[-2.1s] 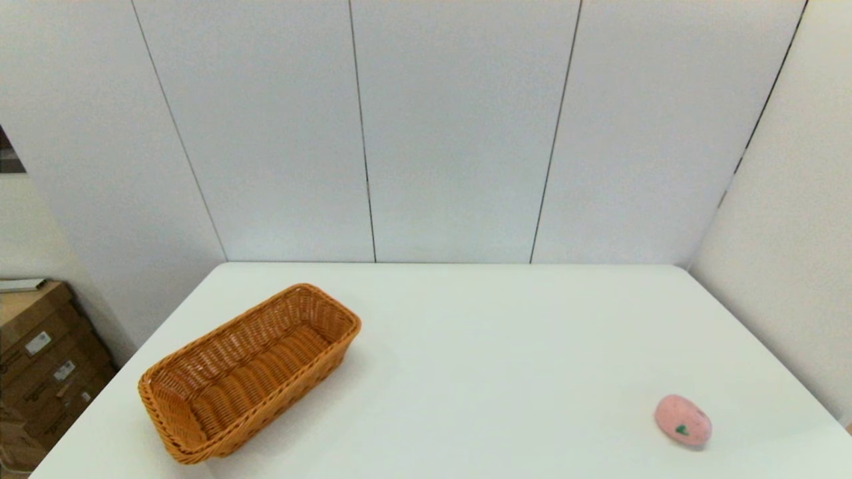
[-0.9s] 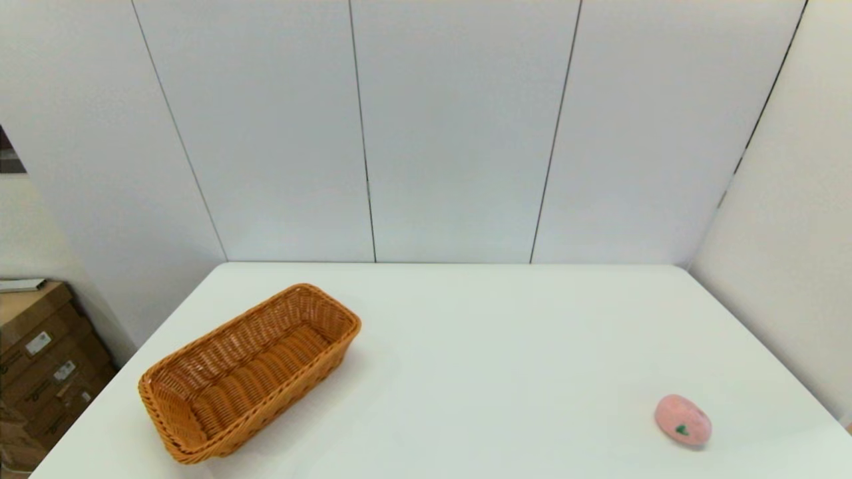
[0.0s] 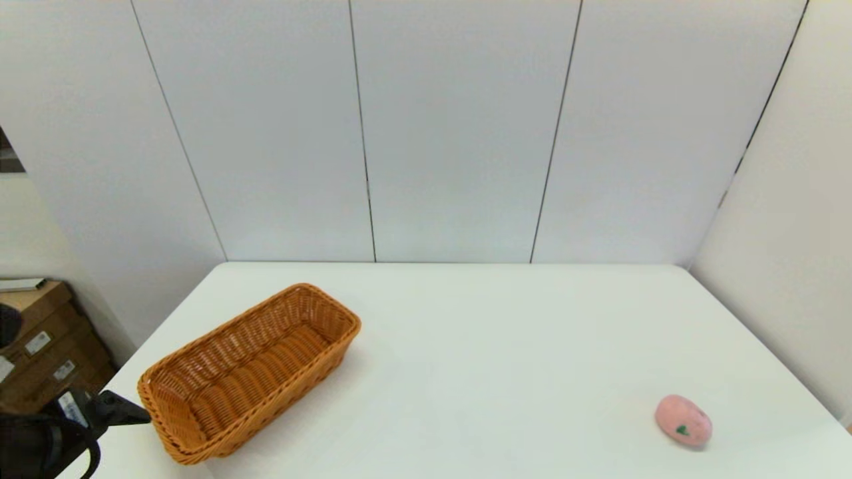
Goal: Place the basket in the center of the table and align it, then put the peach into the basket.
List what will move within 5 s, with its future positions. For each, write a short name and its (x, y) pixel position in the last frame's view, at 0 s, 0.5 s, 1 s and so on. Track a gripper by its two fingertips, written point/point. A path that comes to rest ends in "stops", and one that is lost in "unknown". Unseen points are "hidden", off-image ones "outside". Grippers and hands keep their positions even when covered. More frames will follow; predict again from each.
brown wicker basket: (250, 373) (250, 373) (252, 374) (251, 375) (249, 374) (250, 368) (309, 344) (391, 358) (446, 373) (458, 389) (467, 402)
robot's left gripper: outside/(141, 428) outside/(189, 417) outside/(191, 411) (143, 474)/(188, 422) (161, 451)/(174, 437) (165, 409)/(175, 398) (236, 365)/(244, 359) (319, 350)/(326, 345) (357, 390)/(364, 388) (378, 393)/(384, 391) (377, 394)/(384, 392)

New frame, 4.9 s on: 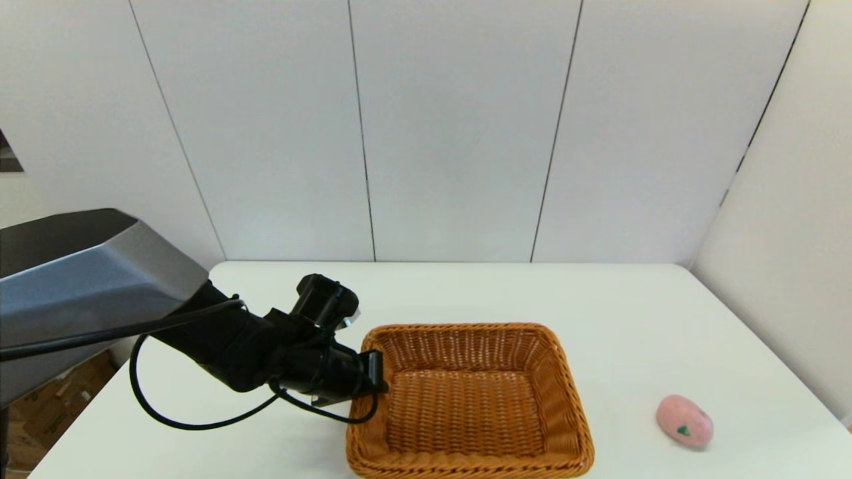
robot's left gripper: (378, 394)/(385, 392) (374, 396)/(381, 395) (375, 394)/(382, 392) (375, 392)/(382, 390) (369, 392)/(384, 388) (353, 394)/(392, 384) (316, 356)/(366, 342) (226, 304)/(293, 293) (35, 258)/(123, 256) outside outside

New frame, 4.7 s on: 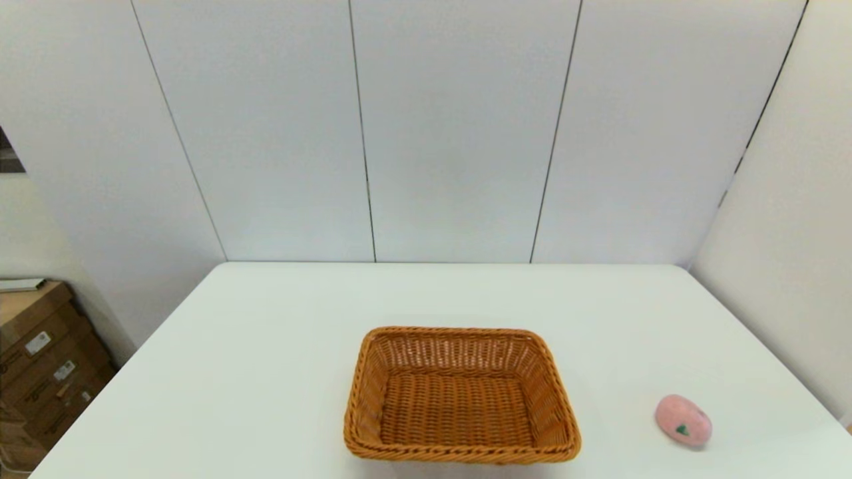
pink peach: (683, 420) (683, 420) (683, 420) (683, 420) (683, 420) (682, 420) (681, 420) (679, 418) (687, 404) (630, 326) (569, 355)
robot's right gripper: outside outside outside outside (813, 440)/outside (689, 435)/(763, 430) (652, 430)/(717, 426) (667, 428)/(701, 427) (694, 412)/(696, 412) (636, 326)/(639, 326) (565, 360)/(568, 359)

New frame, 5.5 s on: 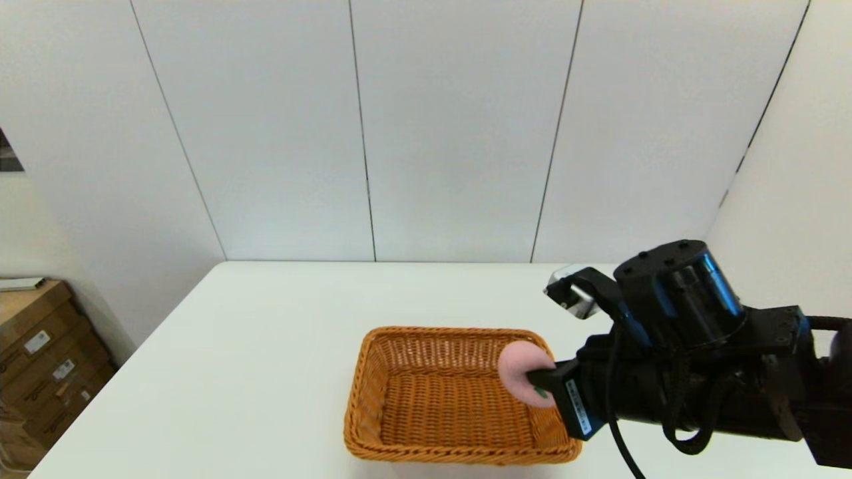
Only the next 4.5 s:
pink peach: (530, 374) (509, 418) (510, 395) stops
robot's right gripper: (532, 378)/(536, 375) (516, 370)/(554, 351) (581, 286)/(640, 277) (783, 300)/outside outside outside outside outside stops

